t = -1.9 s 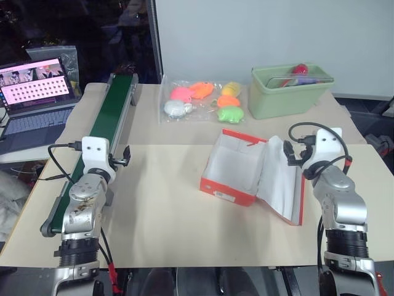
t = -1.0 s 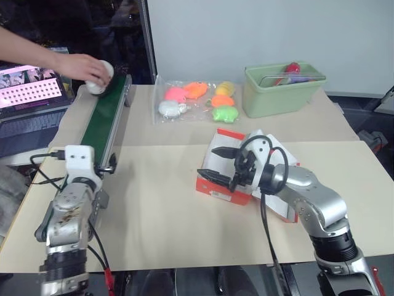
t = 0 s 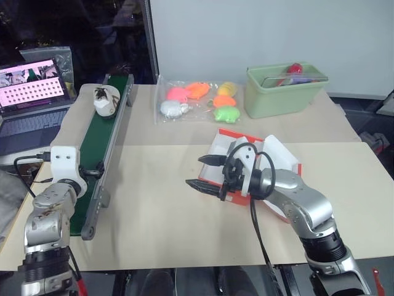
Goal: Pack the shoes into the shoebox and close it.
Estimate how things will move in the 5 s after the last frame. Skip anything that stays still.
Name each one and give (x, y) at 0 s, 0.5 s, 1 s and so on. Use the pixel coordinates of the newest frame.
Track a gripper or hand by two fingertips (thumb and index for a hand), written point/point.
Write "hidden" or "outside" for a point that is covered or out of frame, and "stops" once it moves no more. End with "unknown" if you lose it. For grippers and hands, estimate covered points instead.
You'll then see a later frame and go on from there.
white sneaker with brown logo: (107, 101) (99, 121) (91, 142) (90, 148) (160, 126) (181, 122) (184, 122) (226, 87) (247, 114) (250, 144) (250, 167)
left gripper: (60, 161)/(102, 161) (63, 161)/(104, 162) (67, 162)/(107, 163) (75, 160)/(104, 161) (141, 139)/(165, 150) (161, 136)/(185, 148) (163, 136)/(191, 151) (174, 141)/(196, 161) (178, 146)/(199, 165) (181, 159)/(197, 184) (184, 167)/(196, 198)
right gripper: (185, 181)/(198, 159) (186, 179)/(199, 158) (186, 177)/(200, 157) (187, 170)/(201, 150) (181, 143)/(189, 151) (178, 129)/(185, 143) (178, 122)/(183, 134) (218, 88)/(219, 101) (239, 114)/(241, 122) (242, 143)/(244, 150) (243, 165)/(245, 172)

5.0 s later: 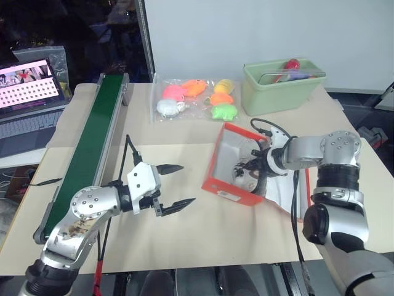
white sneaker with brown logo: hidden hidden hidden (115, 76) (109, 91) (100, 110) (91, 131) (85, 151) (86, 154) (140, 103) (175, 109)
left gripper: (184, 167)/(196, 198) (172, 151)/(188, 177) (127, 147)/(153, 161) (67, 158)/(105, 158) (68, 160)/(107, 161) (68, 151)/(108, 152) (65, 151)/(105, 152) (66, 153)/(101, 155) (75, 155)/(94, 157) (124, 112)/(141, 114) (159, 114)/(177, 117)
right gripper: (243, 165)/(245, 172) (229, 131)/(233, 137) (213, 139)/(219, 133) (196, 183)/(206, 160) (191, 191)/(201, 166) (190, 190)/(200, 166) (188, 189)/(199, 166) (187, 187)/(199, 164) (188, 182)/(201, 160) (184, 132)/(190, 134) (189, 113)/(194, 123)
human hand: outside outside outside (108, 80)/(116, 75) outside outside outside (7, 131)/(13, 126) (12, 131)/(20, 129) (8, 128)/(16, 126) (2, 132)/(8, 129)

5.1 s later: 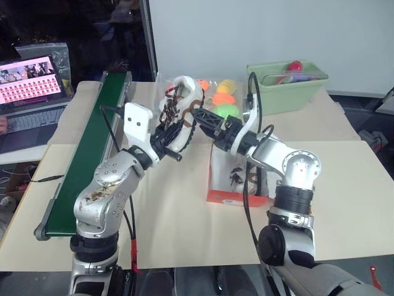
white sneaker with brown logo: (182, 113) (182, 113) (183, 110) (206, 127) (233, 151) (229, 160) (224, 170) (226, 170) stops
left gripper: (165, 117)/(184, 120) (165, 117)/(184, 120) (164, 113)/(190, 122) (173, 133)/(191, 146) (185, 159)/(191, 176) (185, 158)/(192, 175) (185, 156)/(193, 175) (190, 158)/(196, 176) (195, 160)/(201, 179) (201, 163)/(205, 181) (200, 160)/(205, 179)
right gripper: (190, 111)/(195, 122) (188, 115)/(194, 123) (190, 112)/(195, 120) (214, 123)/(219, 131) (242, 141)/(247, 146) (233, 151)/(238, 156) (225, 162)/(228, 166) (236, 176)/(239, 183) (253, 195)/(257, 204) (270, 215)/(275, 224) (275, 199)/(283, 197)
human hand: (1, 133)/(6, 129) (1, 133)/(6, 129) (1, 126)/(6, 124) (4, 132)/(13, 124) (9, 141)/(24, 128) outside outside outside outside outside outside

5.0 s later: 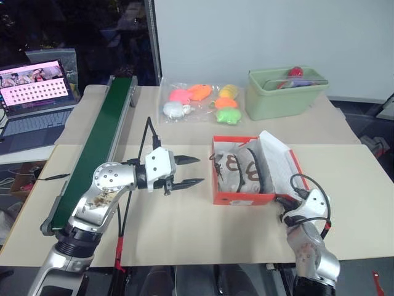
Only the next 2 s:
red shoebox with hinged lid: (257, 170) (268, 157) (260, 151) (250, 160) (244, 165)
right gripper: (275, 199)/(283, 197) (301, 172)/(315, 170) (276, 160)/(286, 154) (247, 163)/(250, 152) (229, 164)/(228, 150)

